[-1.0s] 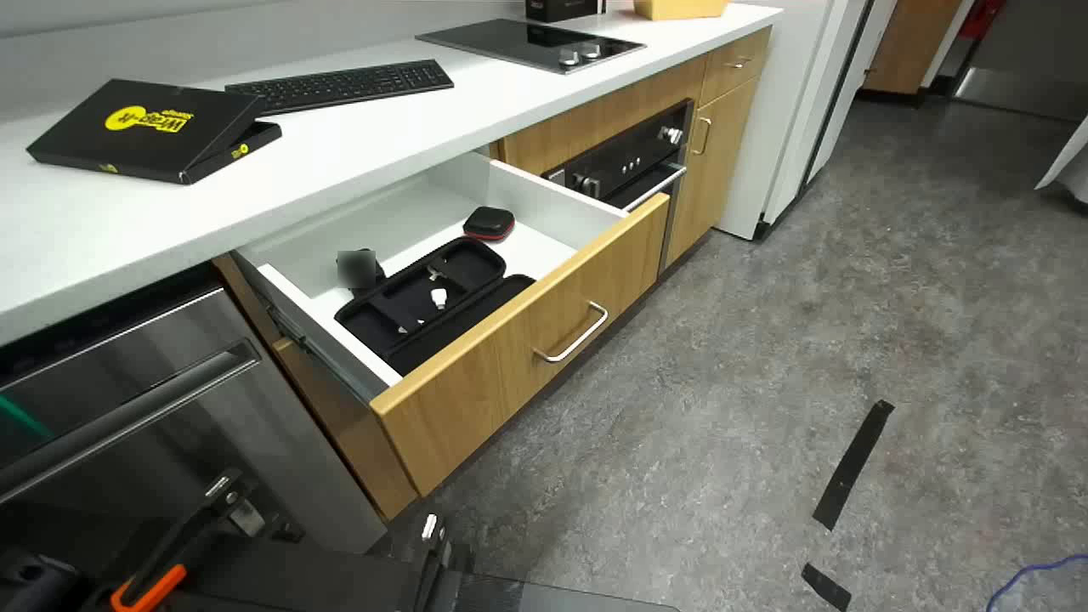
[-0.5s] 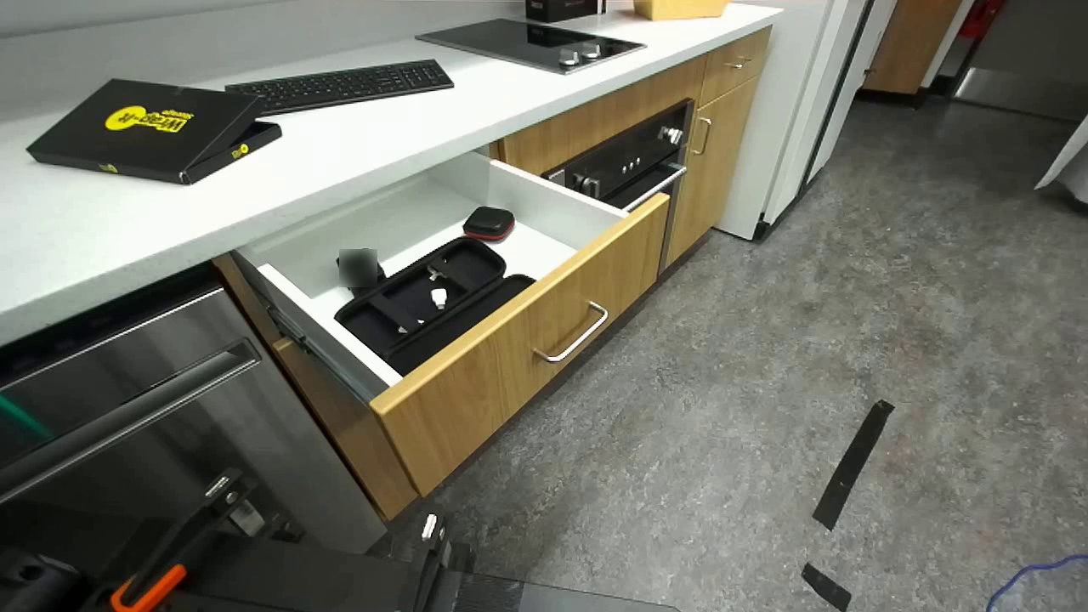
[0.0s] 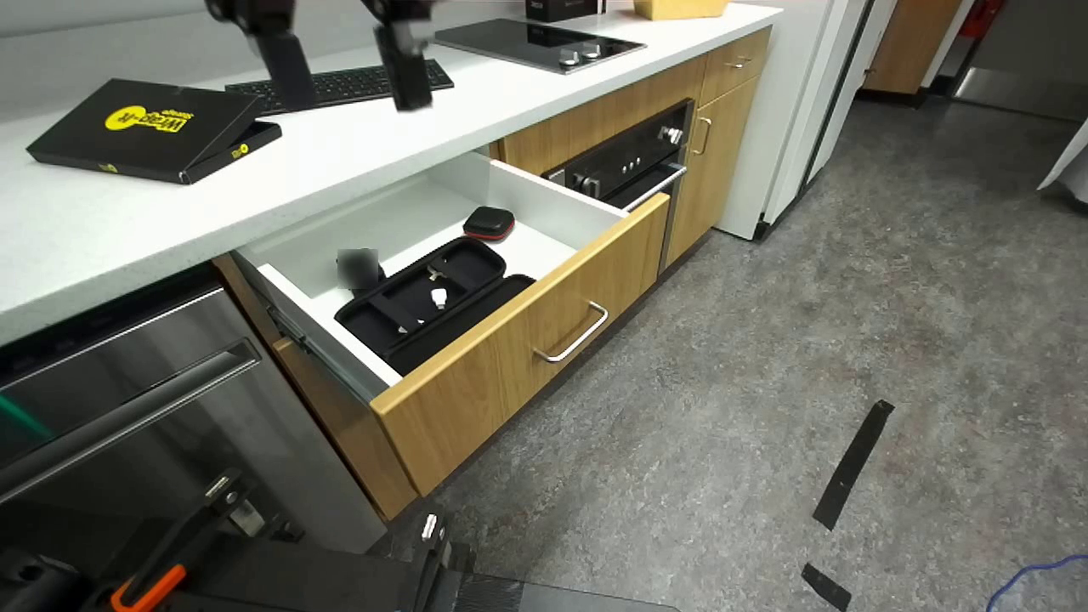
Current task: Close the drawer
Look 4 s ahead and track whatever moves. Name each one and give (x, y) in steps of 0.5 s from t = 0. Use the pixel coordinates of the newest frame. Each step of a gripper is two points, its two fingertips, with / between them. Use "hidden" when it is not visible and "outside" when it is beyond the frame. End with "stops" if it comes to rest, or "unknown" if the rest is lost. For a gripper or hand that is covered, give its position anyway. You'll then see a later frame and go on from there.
wooden drawer with metal handle: (466, 306) (466, 306) (466, 306) (466, 306) (466, 306) (461, 304) (437, 289) (404, 269) (371, 248)
black robot gripper: (299, 104)/(413, 107) (409, 189)/(507, 213) (461, 224)/(551, 255) (542, 245)/(615, 282) (618, 283)/(671, 324) (629, 307)/(668, 345) (596, 300)/(629, 335) (548, 280)/(579, 312) (501, 260)/(528, 288)

